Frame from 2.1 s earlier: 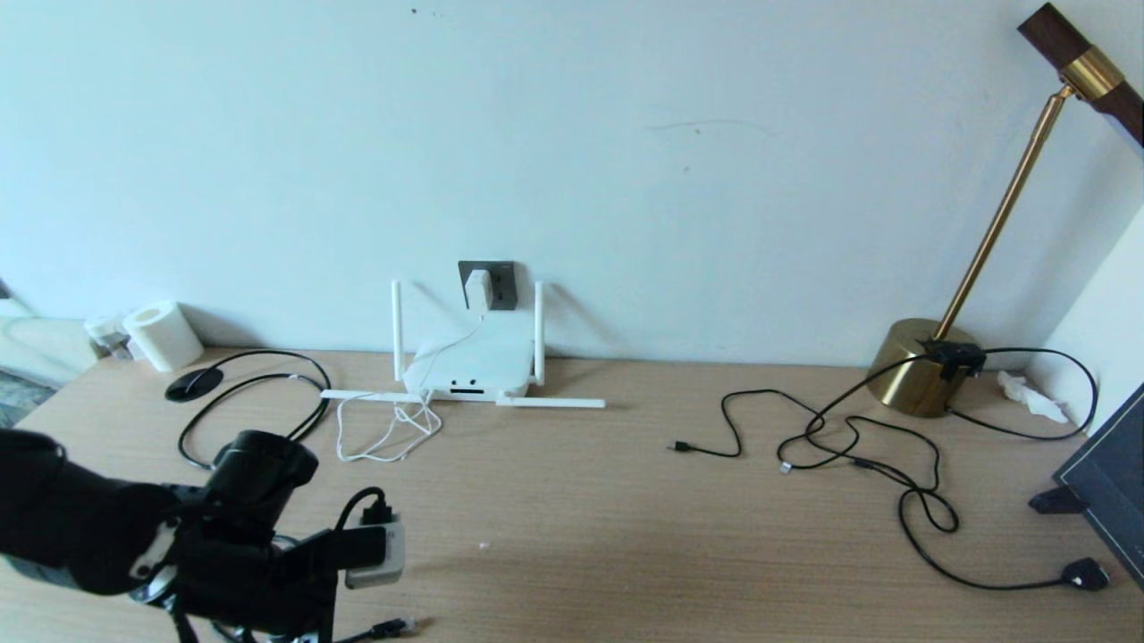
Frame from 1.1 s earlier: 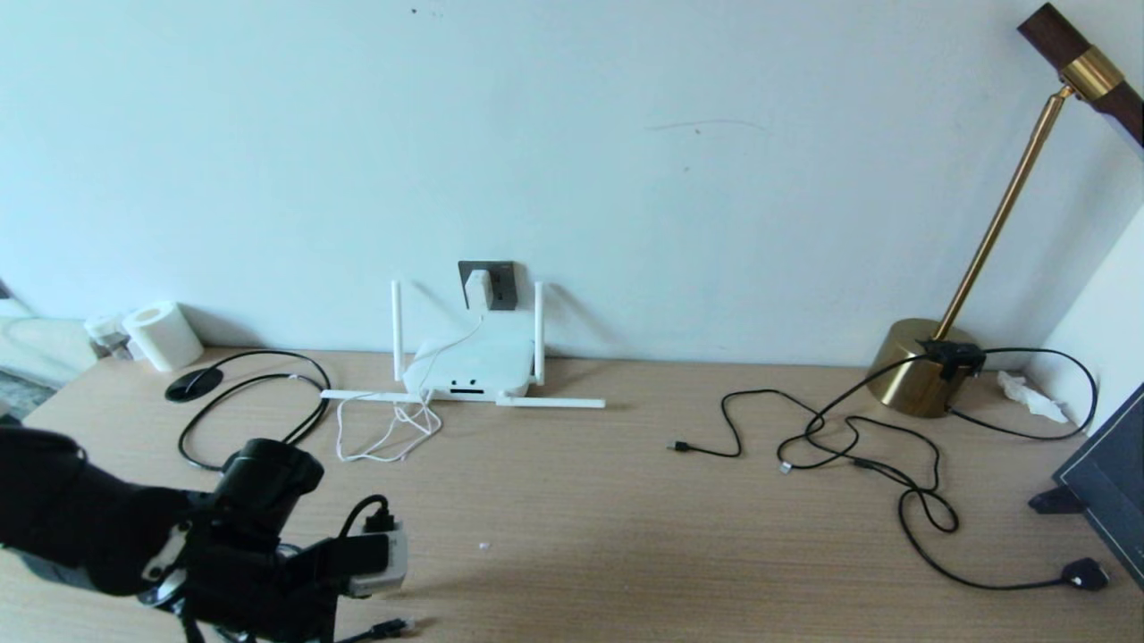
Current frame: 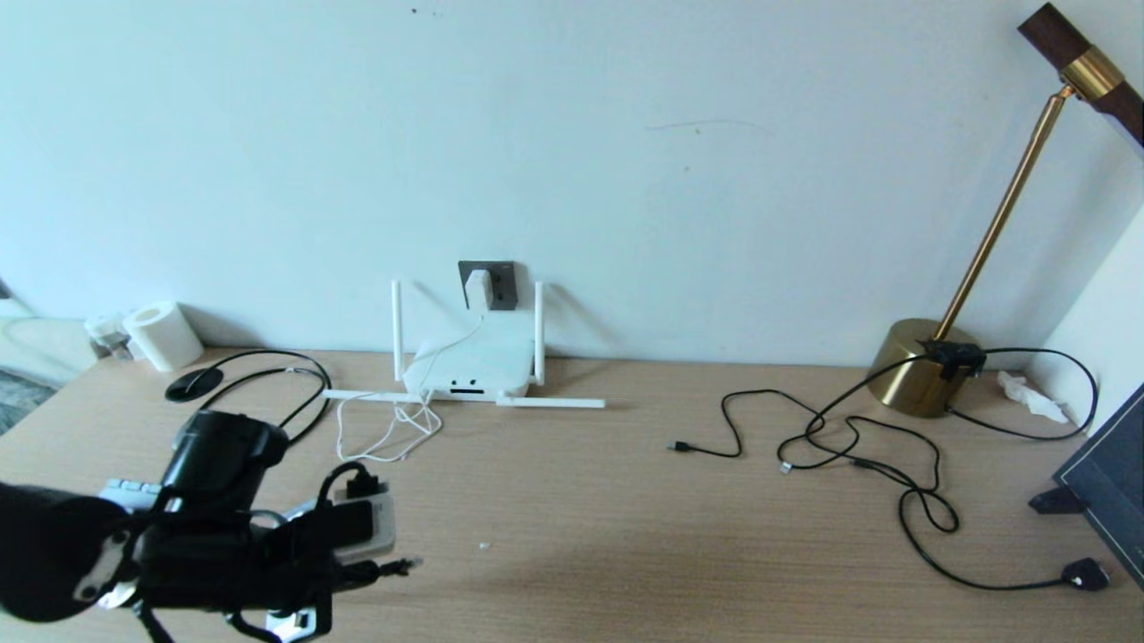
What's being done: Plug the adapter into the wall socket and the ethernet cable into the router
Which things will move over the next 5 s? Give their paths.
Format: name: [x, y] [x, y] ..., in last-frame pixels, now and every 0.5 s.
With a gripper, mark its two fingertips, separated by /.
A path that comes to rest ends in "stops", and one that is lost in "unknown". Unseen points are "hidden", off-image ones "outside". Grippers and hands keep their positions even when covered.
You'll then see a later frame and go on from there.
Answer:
black ethernet cable: [265, 486] [307, 419] [340, 405] [373, 395] [402, 397] [463, 404] [486, 407] [508, 411] [511, 413] [515, 414] [518, 423]
robot's left gripper: [359, 568]/[360, 571] [428, 396]/[429, 399] [521, 370]/[523, 373] [553, 366]/[554, 368] [601, 371]/[602, 374] [669, 386]/[670, 390] [698, 402]/[699, 406] [711, 417]/[713, 420] [718, 421]/[719, 424] [721, 423]/[722, 427] [719, 422]/[725, 443]
robot's right gripper: outside outside outside outside [995, 469]/[970, 482] [799, 401]/[824, 420] [771, 400]/[802, 426] [758, 415]/[792, 439] [752, 420]/[778, 438] [766, 431]/[769, 433] [768, 441]/[771, 443]

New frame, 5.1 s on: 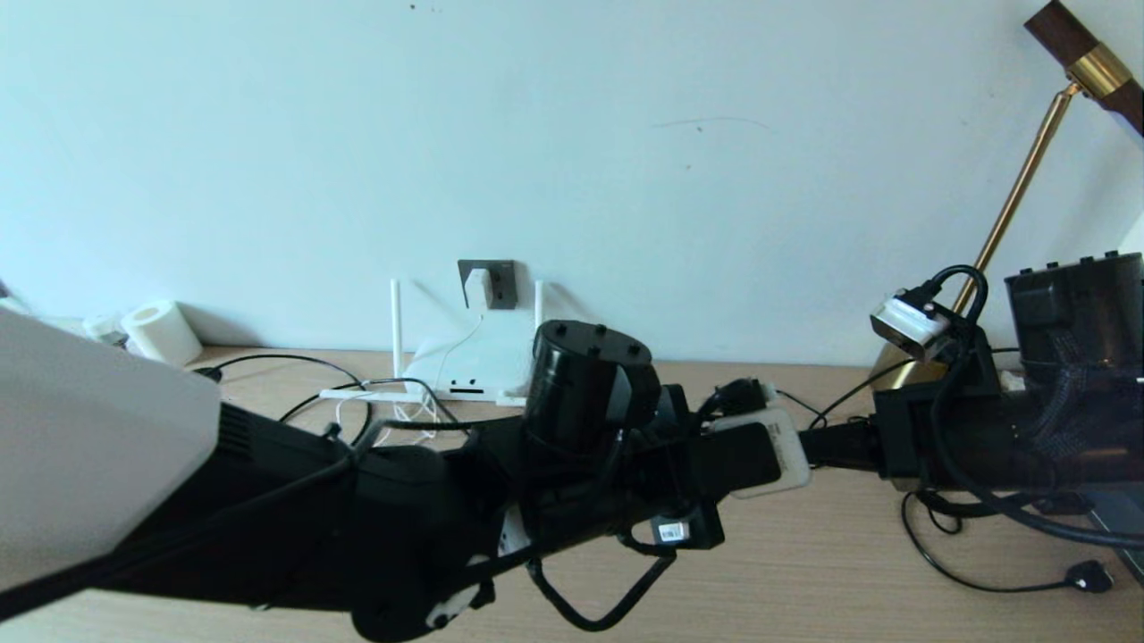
black ethernet cable: [518, 425] [483, 425] [469, 419] [466, 409] [462, 401] [453, 394] stops
robot's left gripper: [719, 414]/[733, 456] [663, 352]/[696, 439] [590, 237]/[649, 344] [635, 263]/[696, 390] [672, 264]/[720, 408] [655, 251]/[697, 379] [662, 255]/[703, 377] [656, 245]/[702, 367] [661, 272]/[702, 395] [660, 275]/[700, 398] [668, 277]/[709, 402]
robot's right gripper: [770, 440]/[773, 442] [774, 421]/[777, 427] [754, 360]/[755, 371] [752, 315]/[752, 327] [743, 312]/[743, 325] [714, 301]/[715, 313] [707, 306]/[707, 317] [707, 315]/[708, 326] stops

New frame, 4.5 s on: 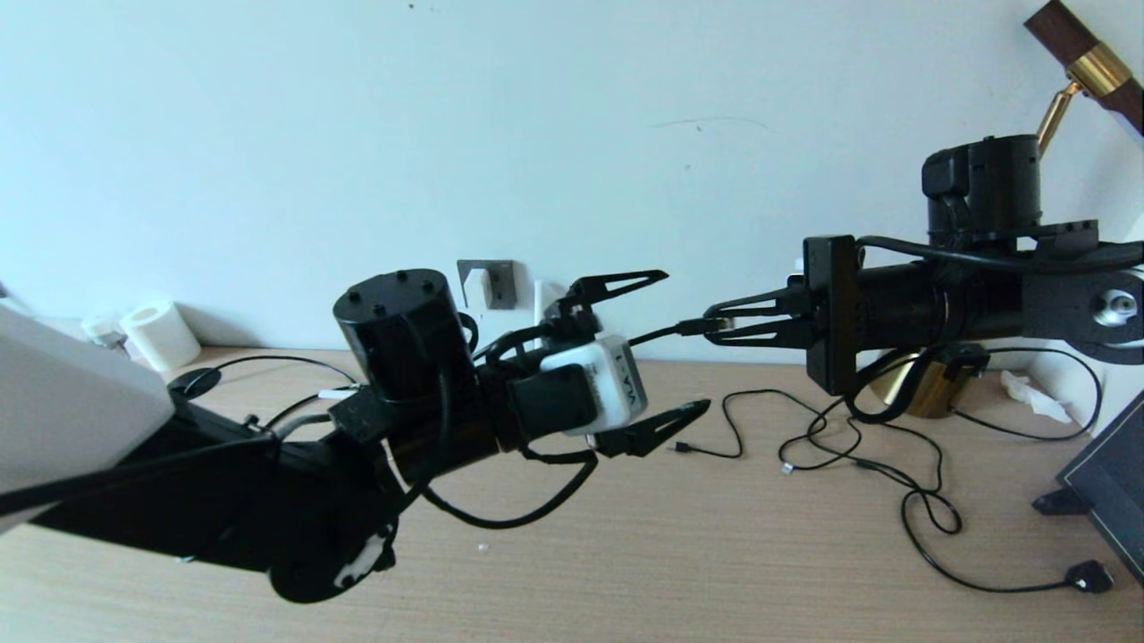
black ethernet cable: [450, 391] [449, 392] [448, 394] [447, 395] [447, 397] [447, 398] [447, 398] [447, 398] [447, 398] [447, 398] [426, 408]
robot's left gripper: [660, 275]/[700, 398] [668, 278]/[709, 402] [675, 304]/[700, 379] [688, 355]/[689, 359] [682, 354]/[683, 358] [660, 320]/[672, 356] [657, 279]/[690, 369] [662, 260]/[703, 368] [663, 274]/[699, 373] [680, 326]/[682, 333] [680, 327]/[683, 334]
robot's right gripper: [710, 312]/[711, 324] [706, 315]/[706, 327] [706, 318]/[706, 329] [705, 319]/[706, 330] [703, 322]/[704, 333] [703, 321]/[704, 332] [703, 323]/[704, 334] [703, 323]/[704, 335] [703, 324]/[704, 335] [703, 322]/[704, 333] [701, 309]/[705, 347]

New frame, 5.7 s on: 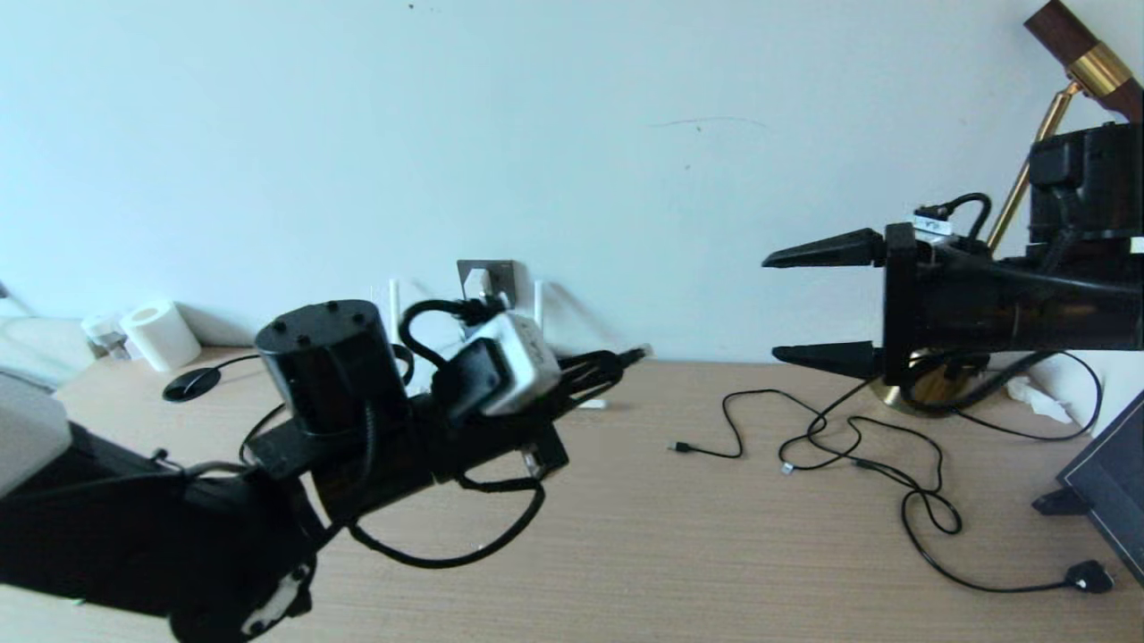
black ethernet cable: [393, 423] [350, 452] [334, 491] [329, 510] [329, 511] [329, 512] [326, 494] [323, 475] [327, 463] [329, 456] [330, 454]
robot's left gripper: [607, 358]/[611, 365] [492, 338]/[497, 340] [440, 450]/[445, 451] [417, 462]/[422, 461] [412, 475]/[417, 475] [438, 475]/[443, 474] [438, 467]/[443, 466] [432, 438]/[437, 437] [444, 424]/[448, 423] [444, 419]/[448, 419] [444, 413]/[448, 413]
robot's right gripper: [768, 258]/[777, 346] [855, 361]/[923, 399] [1060, 444]/outside outside outside outside stops

